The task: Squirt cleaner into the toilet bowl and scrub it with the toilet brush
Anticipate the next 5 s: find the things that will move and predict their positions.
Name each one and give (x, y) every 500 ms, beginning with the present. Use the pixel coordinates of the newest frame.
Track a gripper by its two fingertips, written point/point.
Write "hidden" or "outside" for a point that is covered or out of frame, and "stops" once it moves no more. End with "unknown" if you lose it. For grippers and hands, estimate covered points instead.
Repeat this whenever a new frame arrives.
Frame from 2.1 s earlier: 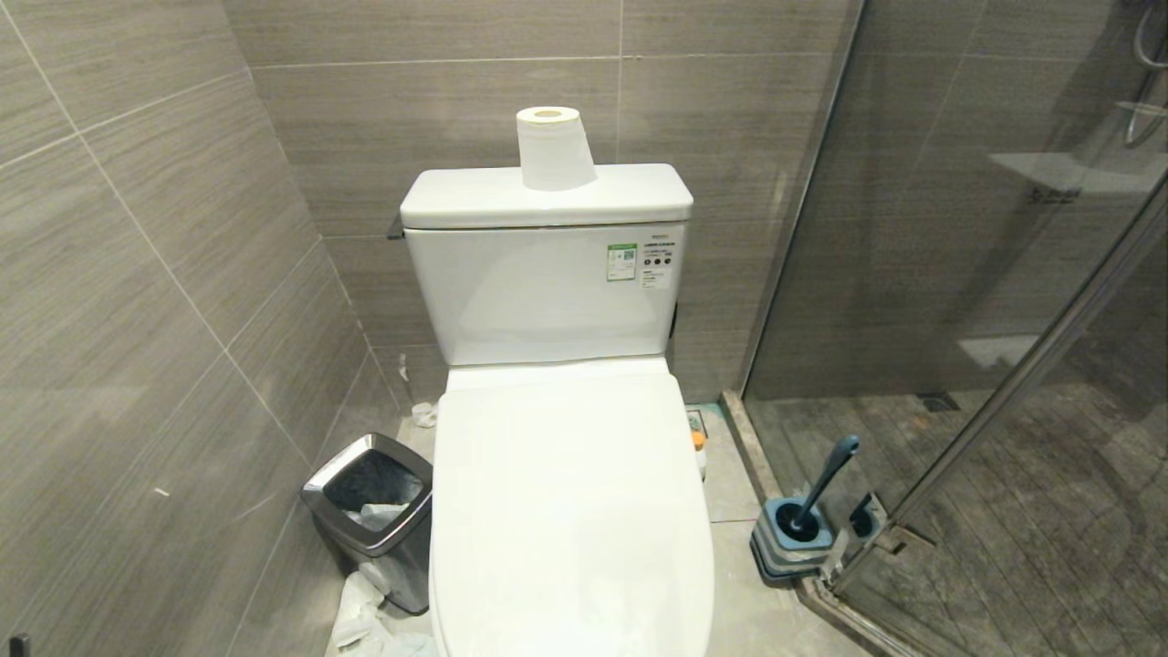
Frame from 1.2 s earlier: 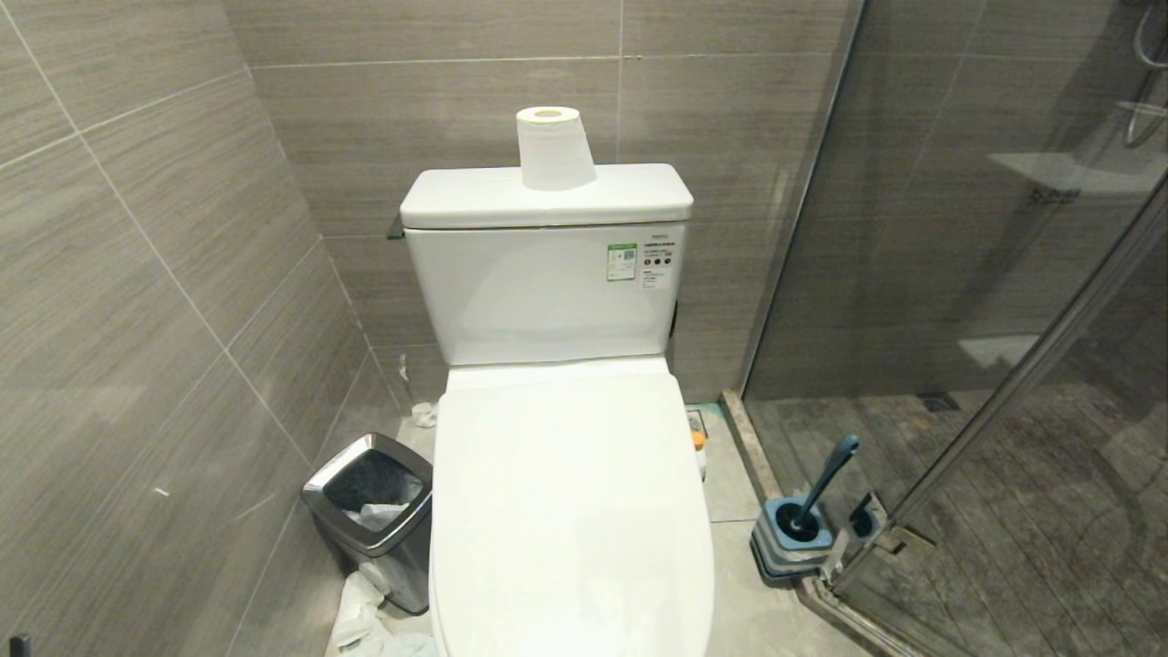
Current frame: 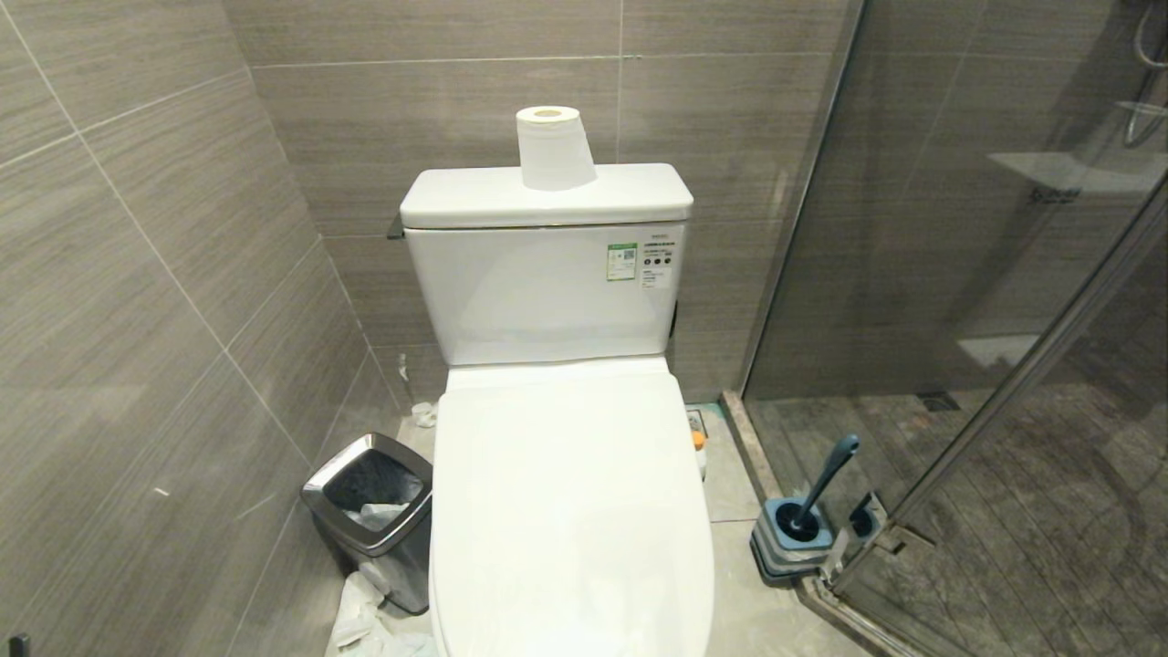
robot's left gripper: outside (201, 318)/(204, 318) (280, 357)/(281, 356) (323, 388)/(324, 388) (360, 428)/(361, 428) (355, 426)/(356, 426) (344, 418)/(345, 418) (345, 433)/(345, 432) (344, 438)/(344, 438) (345, 477)/(345, 477) (354, 541)/(355, 541)

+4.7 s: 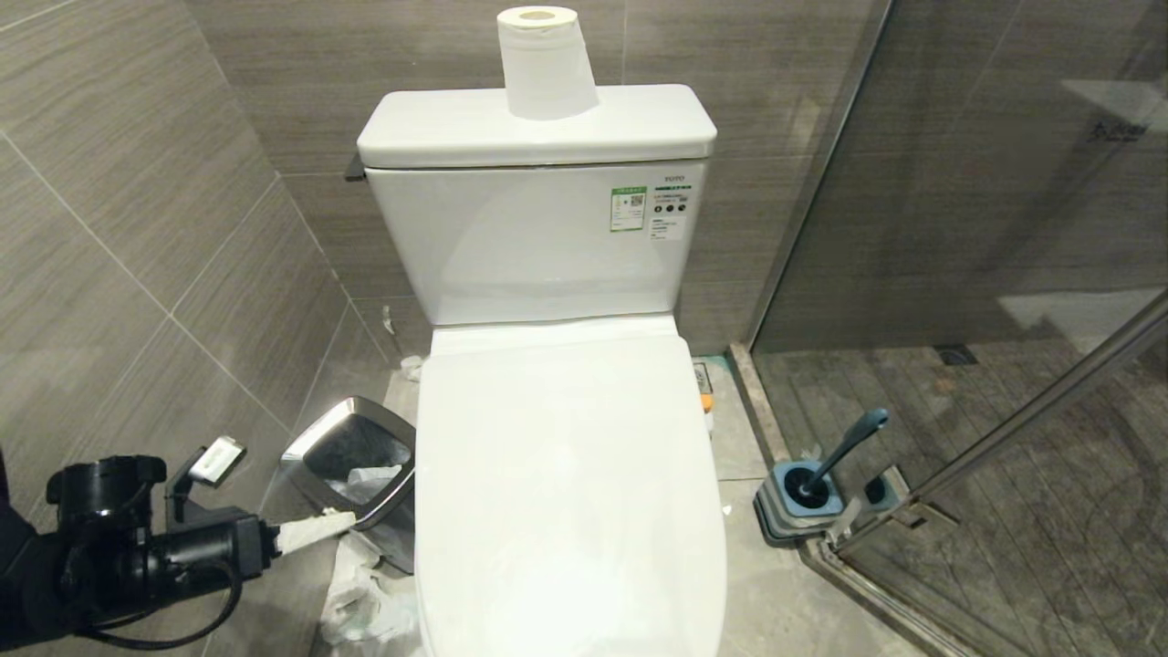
robot's left gripper: (349, 524)/(349, 524) (356, 554)/(359, 552) (358, 572)/(360, 568) (370, 576)/(373, 577) (391, 593)/(396, 604) (401, 609)/(413, 621) (407, 623)/(424, 638) (411, 623)/(428, 636) (411, 619)/(427, 627) stops

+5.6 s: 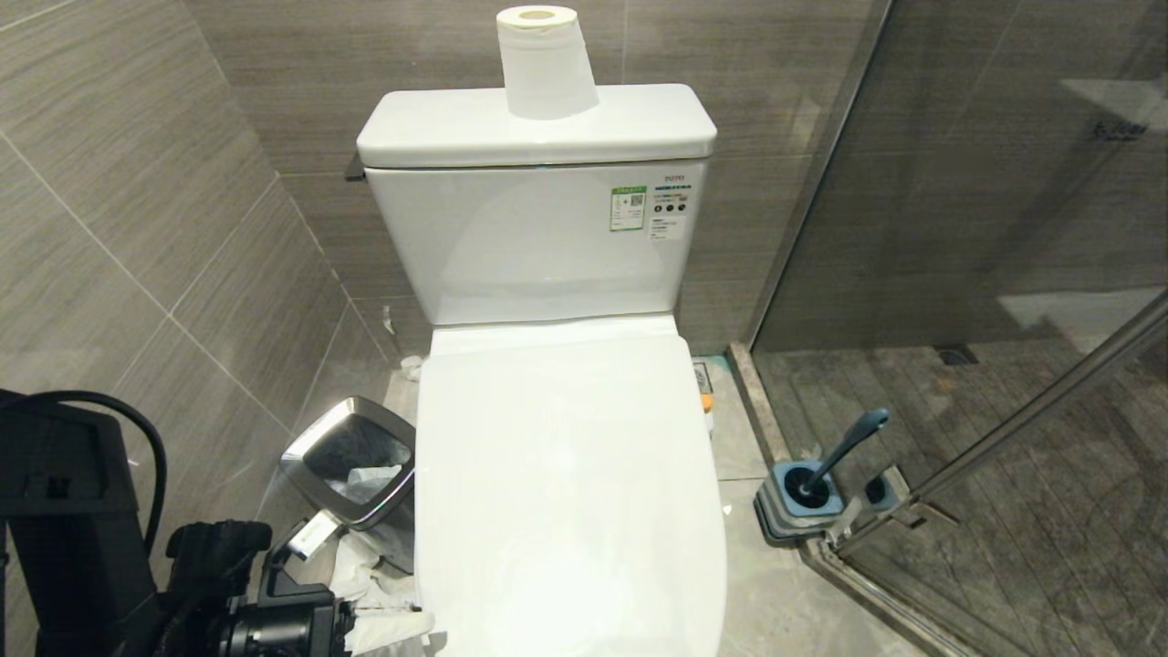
robot's left gripper: (420, 621)/(431, 630) (420, 620)/(439, 640) (421, 630)/(443, 648) (418, 646)/outside (428, 645)/outside (432, 645)/(455, 650) (441, 641)/(443, 646) (439, 645)/(433, 653) (439, 634)/(429, 640) (436, 611)/(421, 617) (437, 587)/(414, 588)

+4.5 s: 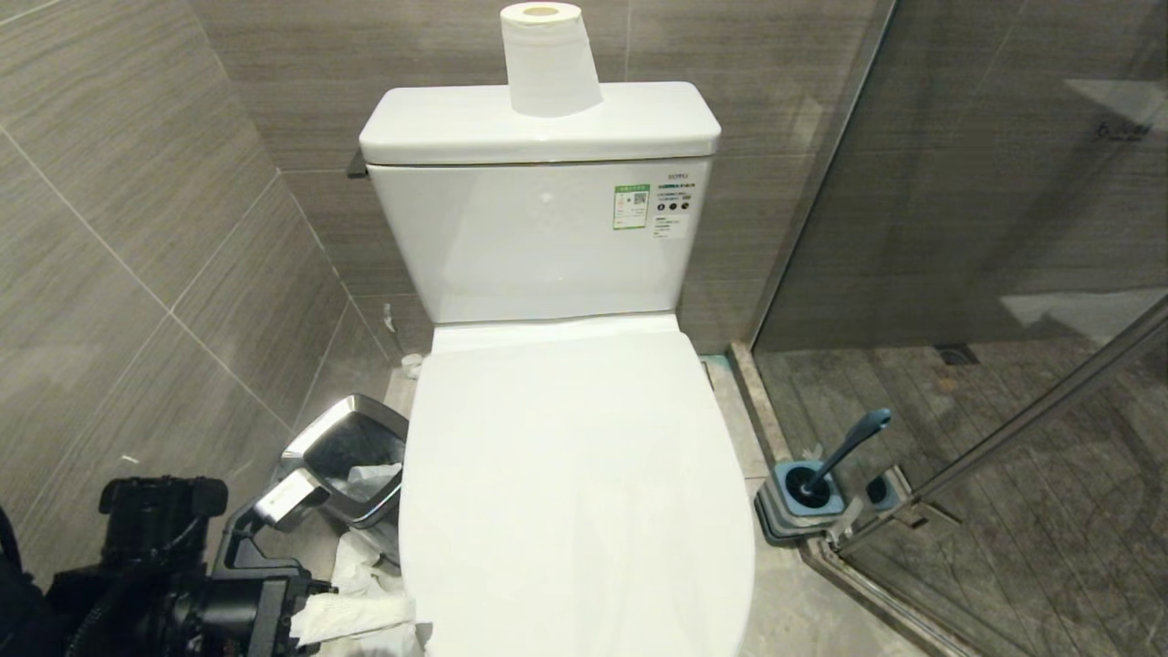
white toilet lid and seat: (573, 505) (571, 502) (566, 489) (564, 439) (558, 370) (554, 282) (547, 209) (542, 185) (540, 174) stops
robot's left gripper: (436, 610)/(420, 617) (438, 582)/(415, 582) (437, 529)/(409, 519) (430, 475)/(390, 440) (424, 406)/(369, 377) (424, 300)/(375, 261) (419, 211)/(397, 167) (416, 183)/(441, 155) (417, 172)/(465, 152) (425, 177)/(479, 160) (423, 177)/(476, 159)

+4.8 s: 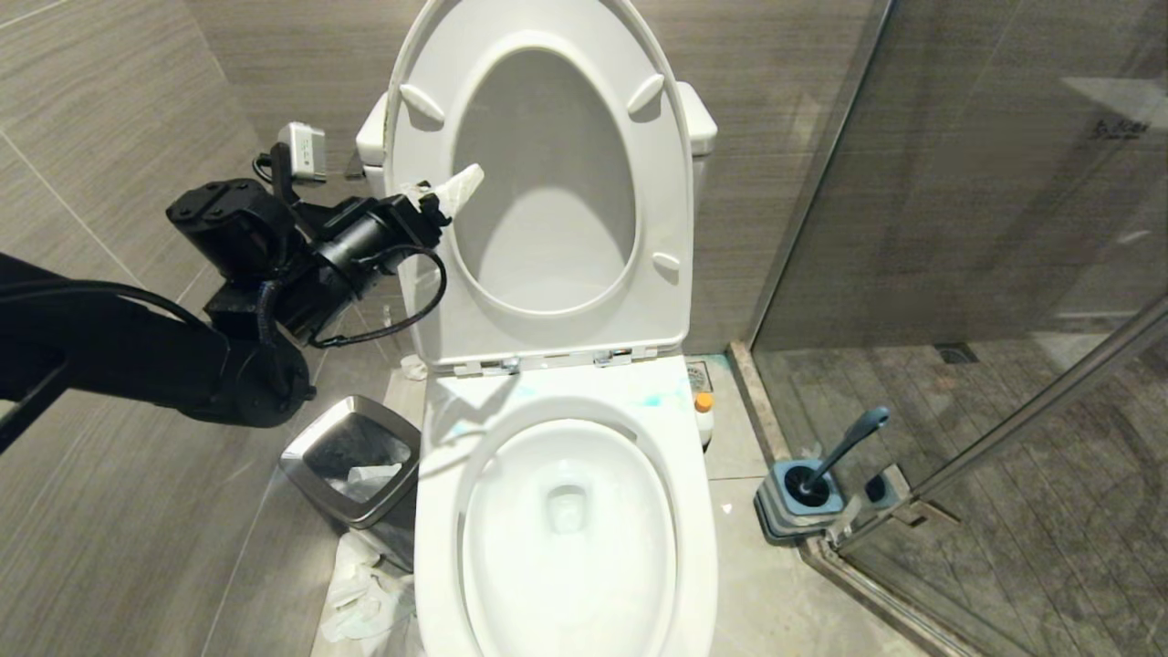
robot's left gripper: (426, 184)/(479, 168) (414, 150)/(459, 108) (334, 140)/(410, 79) (79, 100)/(187, 75) outside outside outside outside outside stops

